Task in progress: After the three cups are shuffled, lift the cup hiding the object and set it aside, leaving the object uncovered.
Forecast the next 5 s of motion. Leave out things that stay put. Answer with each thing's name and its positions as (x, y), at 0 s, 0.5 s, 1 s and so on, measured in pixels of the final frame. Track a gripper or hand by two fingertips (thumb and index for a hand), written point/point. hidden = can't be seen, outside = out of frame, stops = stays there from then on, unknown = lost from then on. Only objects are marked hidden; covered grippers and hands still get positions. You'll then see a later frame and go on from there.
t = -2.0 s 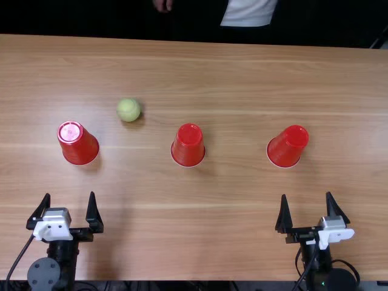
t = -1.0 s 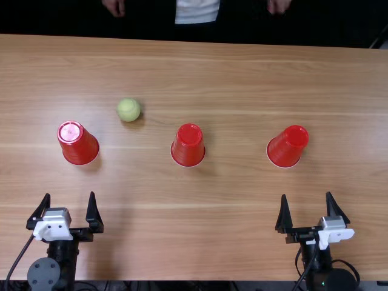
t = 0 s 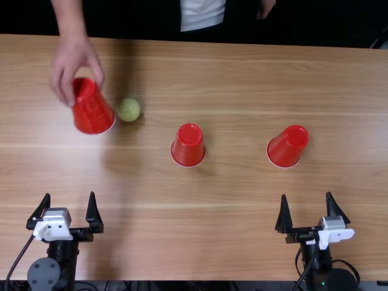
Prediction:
red plastic cup: (92, 107) (114, 114) (84, 141) (88, 137) (86, 150) (147, 160) (190, 145) (190, 145) (190, 145) (209, 164) (239, 154)
red plastic cup: (188, 145) (188, 145) (188, 145) (188, 145) (181, 132) (123, 125) (91, 136) stops
red plastic cup: (287, 147) (287, 147) (287, 147) (287, 147) (287, 147) (287, 147) (287, 147) (287, 147) (287, 147) (263, 129) (228, 134)
hand on the left: (100, 89)/(72, 104) (122, 97)/(105, 117) (96, 120)/(58, 144) (93, 100)/(82, 119) (89, 107)/(82, 133) (141, 121)/(148, 144) (181, 105)/(191, 124) (181, 96)/(185, 114) (181, 87)/(180, 104) (206, 122)/(214, 147) (225, 94)/(235, 118)
hand on the right: (259, 16)/(263, 19) (251, 31)/(255, 34) (249, 23)/(253, 26) (195, 85)/(196, 110) (181, 92)/(181, 116) (132, 102)/(122, 112) (140, 114)/(126, 122) (208, 108)/(207, 122) (275, 101)/(287, 122) (266, 94)/(266, 112) (233, 92)/(230, 110)

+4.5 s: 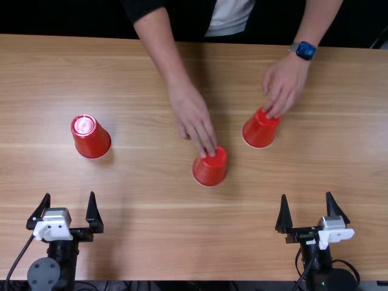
red plastic cup: (210, 165) (241, 153) (273, 141) (277, 139) stops
red plastic cup: (261, 127) (225, 134) (190, 142) (185, 142) stops
hand on the left: (207, 124)/(216, 150) (226, 92)/(236, 116) (245, 60)/(257, 82) (135, 25)/(134, 33) (124, 24)/(120, 30) (140, 27)/(137, 34) (149, 27)/(146, 34) (146, 25)/(144, 32) (144, 23)/(141, 30) (144, 18)/(141, 24) (145, 11)/(142, 15)
hand on the right: (265, 94)/(265, 111) (231, 92)/(228, 110) (196, 90)/(191, 108) (248, 32)/(252, 38) (265, 36)/(270, 38) (277, 38)/(281, 41) (283, 34)/(287, 37) (278, 33)/(282, 35) (273, 31)/(276, 33) (272, 31)/(276, 33) (274, 34)/(278, 36)
robot's left gripper: (51, 194)/(93, 192) (51, 194)/(93, 192) (51, 194)/(93, 192) (51, 194)/(93, 192) (51, 194)/(93, 192) (51, 194)/(93, 192) (43, 194)/(88, 192) (16, 184)/(69, 180) (25, 180)/(76, 176) (33, 177)/(81, 173) (38, 176)/(84, 172)
robot's right gripper: (284, 194)/(327, 191) (284, 194)/(327, 191) (284, 194)/(327, 191) (284, 194)/(327, 191) (284, 194)/(326, 191) (286, 194)/(328, 192) (308, 194)/(359, 193) (315, 188)/(367, 187) (306, 178)/(354, 177) (294, 169)/(337, 168) (290, 152)/(331, 151)

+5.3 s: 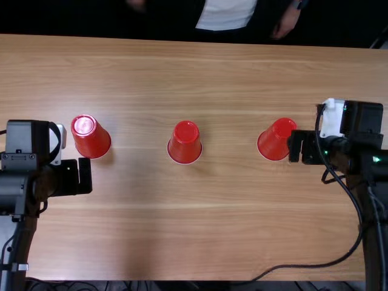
red plastic cup: (277, 139) (277, 139) (277, 139) (277, 139) (276, 140) (281, 129) (310, 133) (327, 156) (323, 171) (319, 172) (319, 172)
hand on the left: (145, 7)/(142, 12) (141, 19)/(137, 24) (136, 31)/(133, 37) (141, 35)/(137, 41) (149, 34)/(146, 40) (149, 31)/(146, 38) (147, 28)/(142, 29) (152, 29)/(146, 31) (163, 32)/(158, 37) (173, 34)/(168, 36) (172, 34)/(167, 36)
hand on the right: (273, 36)/(277, 38) (268, 34)/(272, 36) (263, 33)/(266, 34) (266, 33)/(270, 36) (274, 39)/(278, 41) (274, 39)/(278, 42) (273, 37)/(274, 42) (275, 37)/(275, 40) (279, 38)/(279, 41) (290, 40)/(291, 43) (289, 42)/(293, 45)
robot's right gripper: (288, 139)/(328, 138) (268, 128)/(304, 125) (263, 126)/(298, 123) (260, 127)/(294, 125) (265, 128)/(288, 127) (270, 123)/(291, 121) (301, 115)/(324, 115) (324, 150)/(346, 155) (318, 154)/(341, 159) (311, 156)/(342, 163) (327, 128)/(366, 134)

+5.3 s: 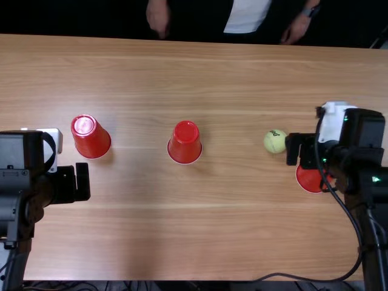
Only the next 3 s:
hand on the left: (166, 33)/(162, 38) (159, 33)/(155, 36) (153, 33)/(148, 35) (172, 33)/(165, 37) (179, 31)/(171, 37) (162, 39)/(152, 40) (140, 38)/(131, 40)
hand on the right: (282, 42)/(286, 45) (278, 36)/(281, 39) (275, 31)/(275, 34) (284, 31)/(288, 37) (291, 34)/(289, 44) (275, 34)/(277, 40) (256, 38)/(260, 41)
robot's left gripper: (36, 177)/(84, 174) (32, 185)/(81, 181) (33, 201)/(82, 197) (42, 220)/(87, 215) (43, 209)/(86, 206) (50, 193)/(91, 191) (53, 196)/(94, 194)
robot's right gripper: (288, 137)/(329, 135) (279, 163)/(321, 158) (283, 190)/(327, 184) (282, 207)/(324, 204) (292, 207)/(335, 207) (304, 193)/(350, 193) (292, 192)/(334, 192)

